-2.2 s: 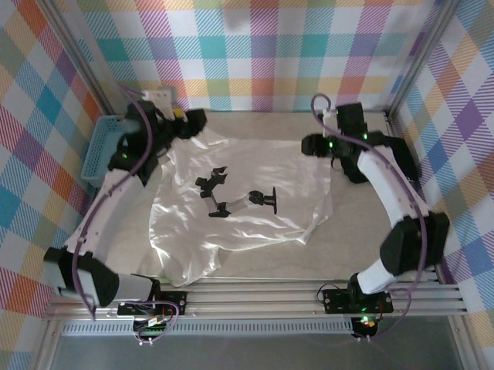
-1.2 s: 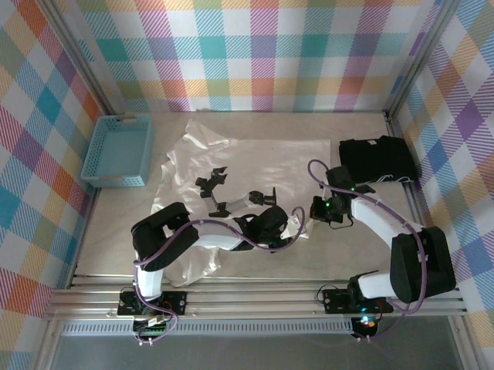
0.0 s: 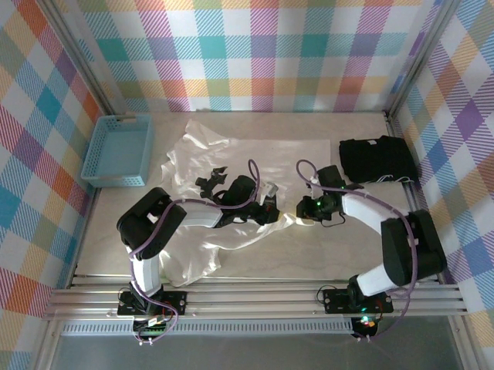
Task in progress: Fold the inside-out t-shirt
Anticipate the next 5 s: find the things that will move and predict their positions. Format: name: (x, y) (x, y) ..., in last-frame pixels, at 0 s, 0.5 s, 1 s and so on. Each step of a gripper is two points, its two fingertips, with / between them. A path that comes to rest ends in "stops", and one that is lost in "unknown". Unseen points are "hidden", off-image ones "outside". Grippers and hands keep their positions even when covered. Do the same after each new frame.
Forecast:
robot's left gripper: (280, 214)/(280, 214) (273, 214)/(273, 214) (272, 214)/(272, 215) (272, 215)/(272, 215) (271, 215)/(271, 215) (273, 214)/(273, 214) (272, 213)/(272, 213) (272, 213)/(272, 213) (271, 213)/(271, 214) (270, 201)/(271, 201) (268, 197)/(268, 197)
robot's right gripper: (298, 214)/(302, 215) (308, 196)/(313, 197) (295, 208)/(311, 208) (305, 204)/(315, 203) (311, 200)/(320, 199) (303, 208)/(316, 206) (324, 194)/(327, 193) (309, 203)/(319, 202) (309, 192)/(309, 192) stops

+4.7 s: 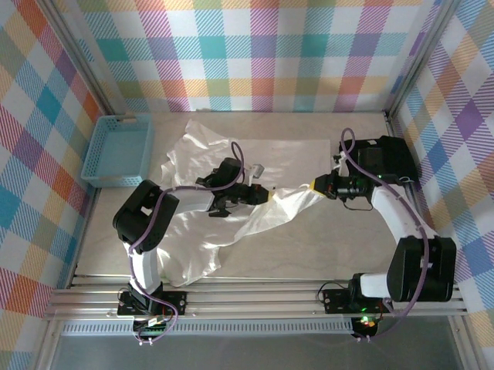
white t-shirt: (230, 193) (231, 193) (233, 194) (234, 195) (234, 195) (234, 195) (234, 194) (234, 192) (234, 191) (238, 184) (243, 176)
robot's left gripper: (270, 196)/(270, 196) (269, 203)/(269, 203) (276, 221)/(277, 221) (278, 227)/(279, 228) (279, 227)/(279, 227) (279, 227)/(279, 227) (279, 226)/(280, 226) (273, 217)/(279, 221) (223, 205)/(234, 203) (233, 183)/(243, 179) (228, 191)/(242, 190)
robot's right gripper: (311, 187)/(311, 187) (322, 201)/(322, 201) (324, 222)/(325, 222) (321, 219)/(328, 223) (314, 222)/(328, 226) (309, 218)/(323, 220) (314, 220)/(319, 220) (321, 207)/(321, 207) (330, 177)/(330, 177) (348, 160)/(348, 160) (341, 167)/(341, 167)

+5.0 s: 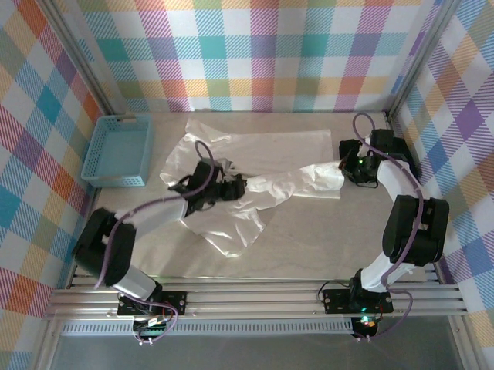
robot's left gripper: (228, 189)/(242, 189) (221, 251)/(234, 256) (223, 258)/(234, 262) (226, 254)/(235, 257) (227, 247)/(235, 251) (228, 245)/(233, 248) (231, 247)/(231, 247) (214, 208)/(214, 208) (239, 224)/(239, 224) (236, 220)/(242, 222) (224, 222)/(237, 229)
robot's right gripper: (341, 167)/(341, 167) (335, 166)/(335, 166) (333, 168)/(333, 168) (333, 168)/(333, 168) (333, 168)/(333, 168) (333, 168)/(333, 168) (333, 168)/(333, 168) (340, 153)/(340, 153) (338, 158)/(338, 158) (336, 161)/(336, 161) (335, 161)/(335, 161)

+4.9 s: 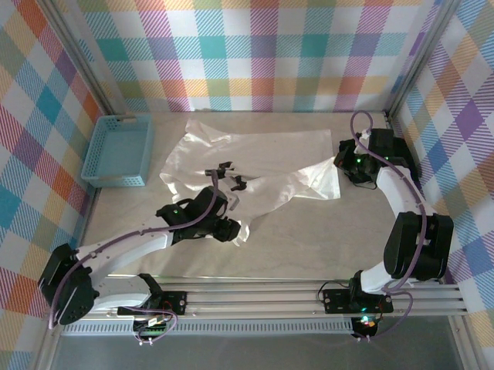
white t-shirt: (243, 174) (243, 174) (243, 174) (246, 166) (249, 152) (245, 146) (241, 141) (214, 148) (227, 193) (253, 192) (252, 189)
robot's left gripper: (223, 221)/(235, 228) (232, 220)/(245, 229) (244, 222)/(245, 222) (228, 196)/(228, 196) (99, 138)/(99, 138) (110, 94)/(110, 94) (144, 93)/(144, 93) (24, 119)/(24, 118) (84, 57)/(84, 57) (170, 84)/(174, 84) (172, 106)/(190, 104)
robot's right gripper: (335, 161)/(335, 161) (335, 161)/(335, 161) (335, 161)/(335, 161) (336, 158)/(336, 158) (374, 110)/(374, 110) (380, 101)/(380, 101) (364, 100)/(364, 100) (410, 109)/(410, 109) (403, 88)/(403, 88) (330, 96)/(331, 96) (313, 121)/(324, 122)

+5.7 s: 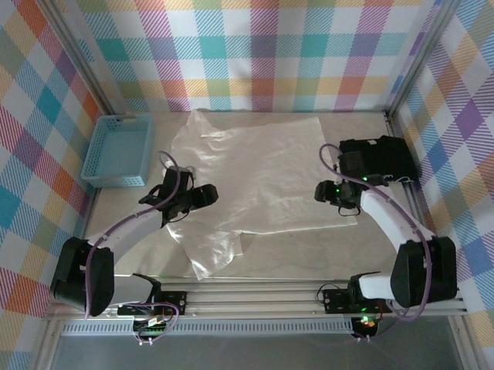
white t-shirt: (250, 185) (250, 185) (250, 185) (249, 185) (249, 185) (249, 185) (248, 181) (248, 173) (247, 165) stops
robot's left gripper: (198, 199)/(214, 194) (209, 202)/(225, 198) (209, 204)/(225, 200) (190, 251)/(206, 247) (193, 273)/(205, 270) (198, 273)/(199, 273) (193, 244)/(194, 244) (191, 195)/(191, 195) (184, 167)/(185, 167) (180, 156)/(180, 156) (171, 168)/(182, 161)
robot's right gripper: (320, 195)/(336, 199) (343, 216)/(357, 225) (347, 218)/(353, 222) (348, 211)/(348, 211) (345, 206)/(345, 206) (345, 206)/(345, 206) (346, 197)/(347, 197) (343, 176)/(344, 177) (340, 168)/(341, 169) (330, 154)/(333, 155) (324, 156)/(334, 161)

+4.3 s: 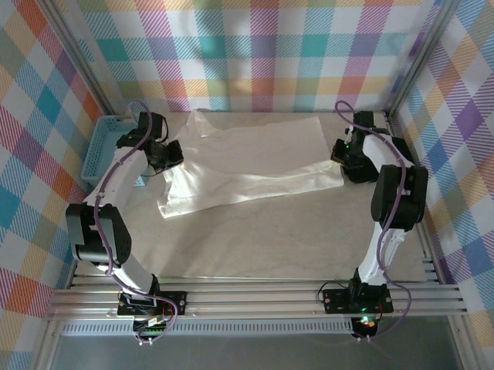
white t-shirt: (246, 164) (246, 163) (246, 163) (248, 163) (255, 185) (256, 191) (256, 191) (256, 191) (256, 191) (256, 192) (255, 197)
robot's left gripper: (178, 161)/(178, 161) (174, 154)/(183, 149) (183, 182)/(193, 174) (185, 194)/(196, 187) (184, 224)/(195, 216) (189, 212)/(199, 203) (186, 215)/(195, 206) (185, 215)/(195, 206) (181, 213)/(193, 204) (197, 185)/(208, 176) (190, 199)/(202, 191)
robot's right gripper: (334, 160)/(335, 160) (326, 149)/(336, 153) (307, 163)/(316, 167) (311, 169)/(320, 173) (325, 204)/(334, 207) (227, 210)/(237, 199) (215, 210)/(218, 204) (232, 183)/(232, 182) (241, 177)/(250, 174) (275, 190)/(284, 190) (299, 217)/(307, 219)

